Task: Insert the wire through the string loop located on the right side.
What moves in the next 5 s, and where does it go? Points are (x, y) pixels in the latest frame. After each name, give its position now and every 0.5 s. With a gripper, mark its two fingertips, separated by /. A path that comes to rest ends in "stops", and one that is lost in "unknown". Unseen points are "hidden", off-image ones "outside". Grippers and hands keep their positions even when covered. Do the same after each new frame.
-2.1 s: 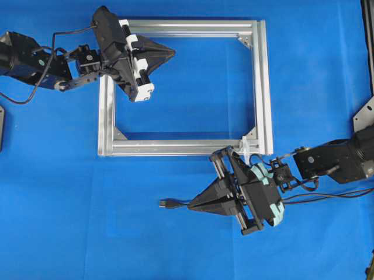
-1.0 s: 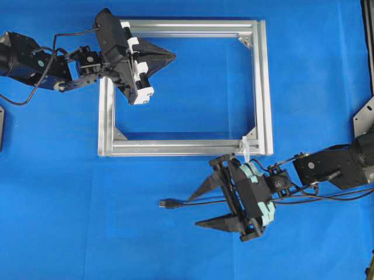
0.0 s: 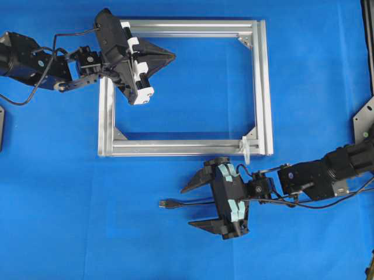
black wire with USB plug: (266, 202) (266, 202) (266, 201) (266, 200) (267, 199) (271, 197) (274, 196) (283, 192) (310, 174) (319, 164) (317, 147)
robot's right gripper: (188, 228)/(182, 190) (187, 214)/(185, 205) (186, 210)/(186, 209) (186, 211)/(186, 210) (187, 210)/(187, 209) (187, 210)/(187, 209) (187, 210)/(187, 209) (218, 203)/(218, 202) (278, 185)/(278, 184) (296, 174)/(296, 173) (292, 153)/(291, 152)

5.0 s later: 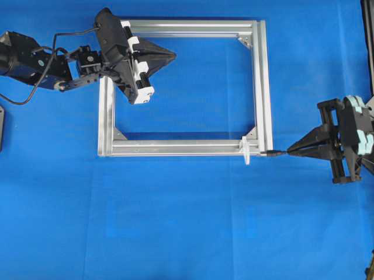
black wire with USB plug: (317, 146) (317, 145) (317, 145) (316, 145) (312, 146) (306, 147) (301, 149) stops
robot's left gripper: (173, 55)/(175, 58) (174, 55)/(175, 58) (174, 55)/(175, 58) (174, 55)/(175, 58) (174, 55)/(175, 58) (174, 55)/(175, 58) (177, 64)/(178, 67) (182, 142)/(182, 146) (189, 155)/(189, 159) (235, 159)/(235, 163) (237, 141)/(237, 173)
robot's right gripper: (292, 153)/(291, 152) (291, 150)/(291, 149) (291, 150)/(290, 149) (291, 150)/(290, 149) (281, 149)/(281, 148) (255, 151)/(255, 150) (251, 152)/(251, 151) stops

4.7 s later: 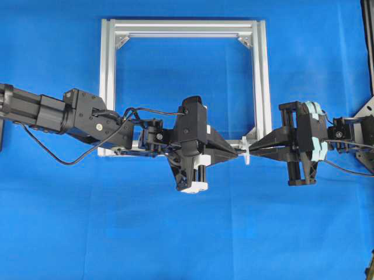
black wire with USB plug: (298, 149) (298, 149) (298, 149) (298, 149) (298, 151) (298, 153) (298, 156) (288, 158) (258, 160) (248, 158) (244, 156)
robot's left gripper: (237, 155)/(237, 160) (237, 138)/(237, 176) (236, 138)/(236, 174) (236, 138)/(236, 174) (238, 144)/(237, 168) (239, 152)/(239, 159) (240, 153)/(239, 159) (225, 152)/(225, 158) (165, 142)/(165, 149) (113, 139)/(112, 146) (101, 139)/(100, 145)
robot's right gripper: (251, 152)/(251, 151) (251, 152)/(250, 151) (251, 152)/(250, 151) (251, 152)/(251, 151) (251, 152)/(251, 151) (251, 152)/(251, 151) (256, 164)/(255, 136) (257, 170)/(256, 131) stops

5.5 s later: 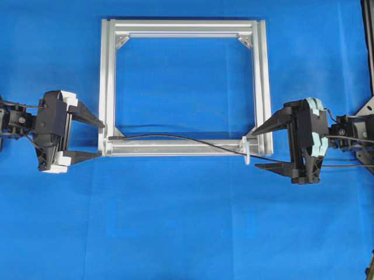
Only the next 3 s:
robot's left gripper: (101, 123)/(97, 156) (103, 117)/(99, 153) (100, 112)/(96, 150) stops
robot's right gripper: (256, 169)/(255, 130) (261, 163)/(258, 122) (267, 160)/(263, 116) stops

